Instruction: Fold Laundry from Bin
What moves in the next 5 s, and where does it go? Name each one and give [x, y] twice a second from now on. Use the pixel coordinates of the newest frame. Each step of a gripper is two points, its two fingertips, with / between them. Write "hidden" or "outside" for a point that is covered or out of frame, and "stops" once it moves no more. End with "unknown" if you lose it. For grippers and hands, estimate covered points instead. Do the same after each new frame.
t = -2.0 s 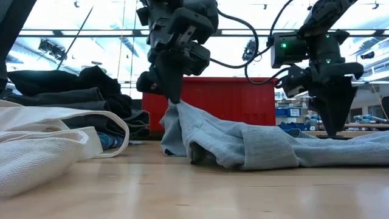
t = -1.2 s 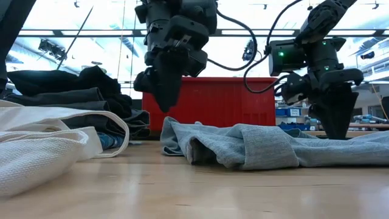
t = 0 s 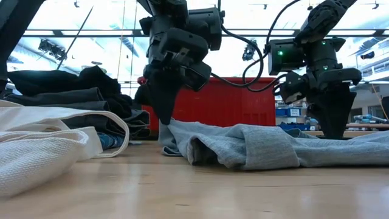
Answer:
gray t-shirt: [267, 145] [263, 145] [258, 144] [258, 144] [259, 145] [261, 146] [260, 146] [260, 146] [246, 142] [234, 134] [248, 135]
robot's left gripper: [163, 124]/[164, 123] [151, 123]/[151, 123] [145, 116]/[145, 115] [147, 119]/[147, 119] [145, 123]/[145, 120] [147, 127]/[149, 120] [142, 132]/[142, 129] [133, 129]/[133, 129] [124, 114]/[124, 114] [127, 75]/[127, 75] [141, 65]/[146, 64]

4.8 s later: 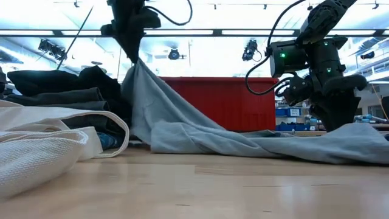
gray t-shirt: [234, 129] [261, 142] [261, 142] [261, 142] [261, 142] [261, 142] [261, 142] [261, 142] [260, 144] [259, 146] [258, 148]
robot's left gripper: [135, 63]/[136, 63] [168, 55]/[179, 44] [187, 82]/[190, 71] [215, 101]/[217, 99] [217, 91]/[220, 88] [233, 49]/[237, 35] [209, 97]/[214, 93] [221, 81]/[224, 77] [217, 120]/[219, 122] [207, 141]/[197, 144] [210, 109]/[208, 112]
robot's right gripper: [345, 140]/[338, 143] [343, 128]/[339, 133] [283, 109]/[290, 116] [242, 98]/[246, 102] [236, 92]/[240, 97] [251, 75]/[253, 91] [257, 79]/[259, 86] [267, 73]/[270, 77] [285, 144]/[288, 142] [335, 163]/[317, 159] [289, 99]/[290, 97]

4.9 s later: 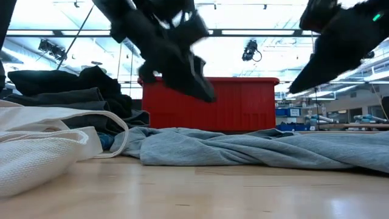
gray t-shirt: [258, 148] [258, 148] [258, 148] [269, 150] [304, 153] [305, 153] [305, 154] [289, 149] [262, 142] [234, 148] [222, 161]
robot's left gripper: [216, 99]/[212, 101] [201, 121]/[199, 119] [210, 108]/[204, 103] [188, 154]/[181, 157] [194, 115]/[194, 123] [227, 91]/[225, 90] [274, 107]/[284, 104] [255, 149]/[258, 156] [217, 70]/[217, 70] [128, 83]/[128, 83] [164, 64]/[149, 61]
robot's right gripper: [291, 92]/[291, 94] [298, 124]/[300, 121] [322, 137]/[326, 129] [345, 155]/[345, 149] outside/[381, 144] [322, 118]/[331, 116] [326, 124]/[334, 119] [329, 121]/[335, 118] [332, 116]/[337, 114] [347, 108]/[342, 107] [343, 106]/[334, 106]

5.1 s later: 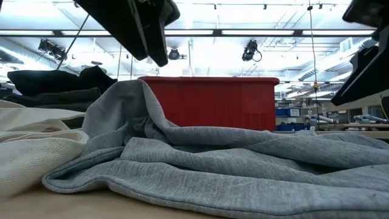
gray t-shirt: [222, 162] [222, 163] [223, 161] [227, 157] [227, 158] [222, 152] [210, 137] [167, 125] [198, 158] [198, 158] [203, 158]
robot's left gripper: [162, 64]/[142, 58] [170, 123]/[151, 130] [138, 74]/[117, 66] [144, 123]/[140, 130] [144, 129]/[134, 138] [150, 134]/[150, 134] [142, 29]/[142, 29] outside outside [116, 41]/[93, 25] [100, 33]/[67, 14]
robot's right gripper: [344, 102]/[333, 104] [328, 132]/[311, 125] [300, 147]/[303, 140] [300, 148]/[300, 139] [300, 146]/[300, 138] [300, 145]/[301, 138] [300, 145]/[301, 138] [304, 148]/[304, 140] [313, 125]/[308, 122] [351, 104]/[304, 102] [327, 167]/[311, 156]

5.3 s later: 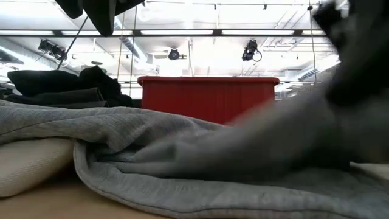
gray t-shirt: [219, 155] [210, 155] [198, 167] [198, 167] [191, 164] [185, 161] [185, 161] [186, 161] [189, 163] [191, 165] [213, 159]
robot's left gripper: [105, 35]/[75, 18] [105, 35]/[74, 17] [75, 75]/[43, 69] [55, 133]/[10, 142] [95, 61]/[31, 74] [150, 24]/[116, 29] [67, 53]/[41, 83] [4, 49]/[1, 85] [12, 82]/[5, 105] outside outside
robot's right gripper: [328, 107]/[323, 107] outside outside outside/[375, 38] outside/[371, 40] [383, 54]/[350, 61] [357, 56]/[334, 61] [356, 58]/[334, 62] [347, 61]/[327, 64] [346, 60]/[327, 64] [301, 34]/[293, 35]

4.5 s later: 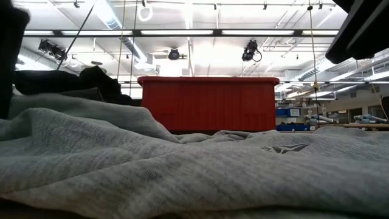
gray t-shirt: [191, 165] [213, 159] [235, 152] [241, 147] [240, 135] [246, 98] [213, 103] [250, 114] [280, 116] [287, 119] [286, 124]
robot's left gripper: outside outside [184, 37]/[184, 37] [169, 50]/[169, 50] [166, 50]/[166, 50] outside outside outside [212, 10]/[212, 10] [206, 50]/[206, 50] [200, 61]/[200, 61]
robot's right gripper: [346, 60]/[327, 64] [301, 34]/[293, 35] [310, 38]/[295, 44] [248, 124]/[248, 113] [257, 174]/[256, 160] outside outside outside [304, 23]/[304, 23] [301, 46]/[301, 45] [310, 71]/[309, 71]

